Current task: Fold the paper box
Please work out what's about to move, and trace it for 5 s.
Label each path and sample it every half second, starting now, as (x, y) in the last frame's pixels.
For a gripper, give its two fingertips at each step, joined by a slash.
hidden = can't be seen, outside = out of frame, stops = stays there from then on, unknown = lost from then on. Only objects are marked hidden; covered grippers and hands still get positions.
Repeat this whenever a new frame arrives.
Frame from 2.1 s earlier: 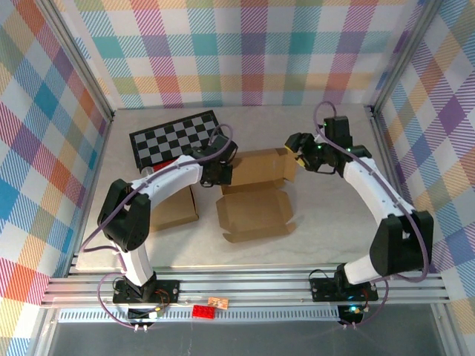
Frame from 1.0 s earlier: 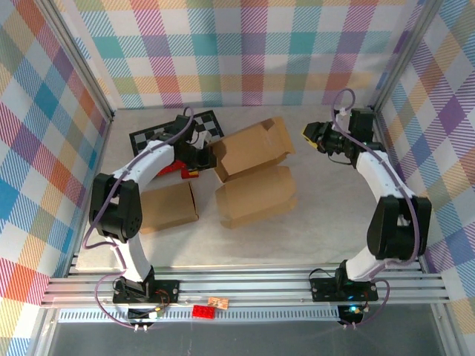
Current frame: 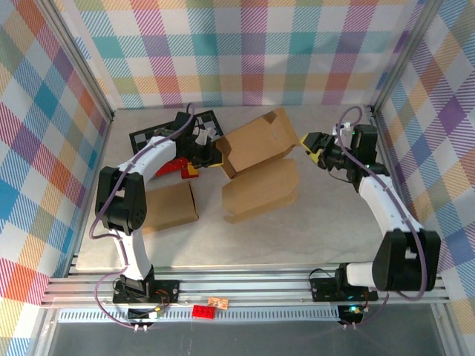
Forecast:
brown cardboard box with flaps: (258, 164) (258, 166) (257, 168) (257, 169) (257, 169) (258, 168) (261, 165) (267, 155) (267, 155) (266, 157) (264, 160)
robot's left gripper: (222, 162)/(222, 162) (218, 161)/(219, 161) (219, 159)/(220, 159) (220, 161)/(220, 161) (220, 158)/(220, 157) (221, 157)/(221, 157) (222, 156)/(222, 155) (230, 153)/(230, 153) stops
robot's right gripper: (301, 141)/(306, 150) (284, 149)/(292, 158) (285, 149)/(292, 155) (286, 148)/(292, 154) (283, 144)/(288, 152) (272, 147)/(277, 155) (287, 116)/(293, 123) (305, 109)/(306, 115) (292, 112)/(293, 117) (283, 117)/(286, 121) (274, 125)/(281, 126)

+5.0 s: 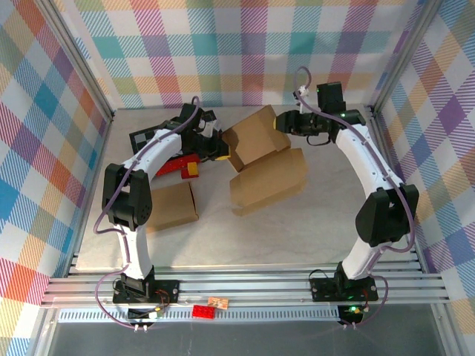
brown cardboard box with flaps: (264, 160) (265, 163) (266, 165) (264, 173) (262, 183) (263, 192) (263, 195) (262, 196) (268, 191) (276, 185) (282, 180)
robot's left gripper: (229, 155)/(229, 155) (229, 159)/(229, 158) (227, 157)/(228, 157) (231, 163)/(231, 163) (233, 181)/(234, 181) (235, 183)/(240, 183) (237, 186)/(237, 186) (235, 186)/(240, 185) (233, 185)/(244, 183) (225, 169)/(238, 166) (207, 176)/(216, 173)
robot's right gripper: (274, 125)/(281, 126) (271, 133)/(284, 130) (280, 131)/(281, 130) (285, 142)/(286, 141) (290, 168)/(291, 168) (292, 177)/(293, 177) (291, 178)/(292, 178) (291, 180)/(291, 180) (290, 180)/(291, 180) (296, 183)/(297, 183) (316, 192)/(316, 193)

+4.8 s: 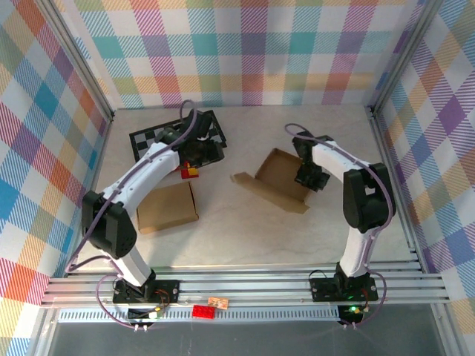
robot's left gripper: (208, 160)/(219, 157) (224, 190)/(233, 187) (239, 190)/(246, 187) (241, 189)/(249, 186) (245, 179)/(253, 176) (245, 178)/(253, 175) (245, 178)/(253, 175) (246, 177)/(254, 174) (244, 177)/(252, 174) (214, 165)/(224, 161) (208, 180)/(218, 177)
robot's right gripper: (311, 188)/(312, 189) (308, 199)/(308, 200) (290, 209)/(290, 210) (284, 210)/(285, 214) (281, 190)/(285, 205) (272, 156)/(284, 168) (254, 152)/(266, 157) (251, 160)/(257, 161) (257, 159)/(257, 159) (271, 151)/(271, 152) (279, 145)/(279, 145)

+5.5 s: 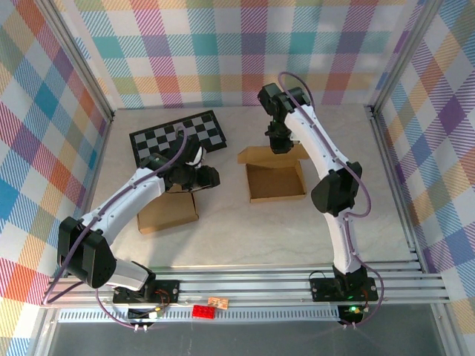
brown cardboard box with flaps: (275, 173) (275, 172) (276, 179) (276, 179) (276, 179) (276, 179) (277, 179) (280, 179) (266, 178) (251, 177) (251, 178)
robot's left gripper: (206, 185)/(216, 182) (210, 183)/(221, 180) (222, 173)/(234, 175) (217, 188)/(230, 191) (220, 185)/(232, 190) (226, 176)/(238, 190) (239, 167)/(248, 177) (249, 165)/(249, 165) (239, 165)/(239, 165) (214, 169)/(214, 169) (214, 168)/(214, 168)
robot's right gripper: (279, 145)/(280, 151) (280, 123)/(288, 138) (298, 118)/(314, 123) (314, 173)/(328, 187) (320, 156)/(330, 170) (325, 158)/(335, 171) (323, 160)/(333, 173) (324, 156)/(333, 167) (321, 151)/(332, 156) (291, 162)/(301, 157) (279, 158)/(287, 151)

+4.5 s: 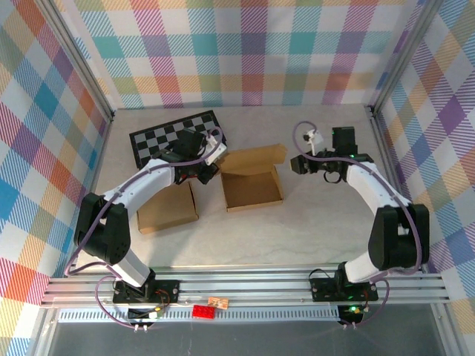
brown cardboard box with flaps: (251, 177) (251, 178) (249, 176) (252, 171) (251, 168) (251, 166) (255, 162) (258, 163) (259, 169) (261, 176) (262, 178)
robot's left gripper: (214, 169)/(214, 169) (214, 168)/(214, 168) (216, 164)/(216, 164) (220, 160)/(220, 160) (220, 157)/(220, 157) (222, 157)/(222, 157) (232, 146)/(232, 146) (234, 149)/(234, 149) (235, 158)/(236, 158) (237, 164)/(237, 164) (238, 164)/(238, 164)
robot's right gripper: (290, 162)/(300, 157) (279, 158)/(286, 151) (278, 157)/(278, 157) (279, 150)/(280, 149) (280, 155)/(285, 153) (280, 154)/(281, 154) (283, 149)/(284, 149) (284, 152)/(284, 152) (285, 157)/(285, 157) (284, 164)/(291, 164) (282, 164)/(302, 168)

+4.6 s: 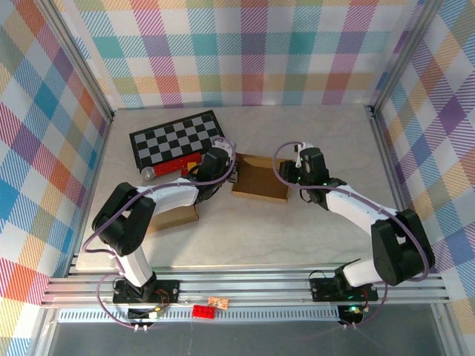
robot's left gripper: (237, 164)/(237, 164) (238, 163)/(238, 163) (238, 163)/(238, 163) (239, 163)/(239, 163) (243, 159)/(243, 159) (242, 161)/(242, 161) (243, 160)/(243, 160) (245, 158)/(245, 158) (244, 161)/(245, 161) (239, 173)/(246, 173) (232, 185)/(241, 184)
robot's right gripper: (283, 166)/(294, 166) (282, 164)/(302, 170) (311, 138)/(324, 153) (296, 157)/(302, 166) (289, 155)/(294, 164) (298, 159)/(304, 170) (294, 158)/(300, 170) (290, 158)/(294, 169) (287, 166)/(291, 174) (286, 173)/(291, 179) (286, 177)/(291, 182)

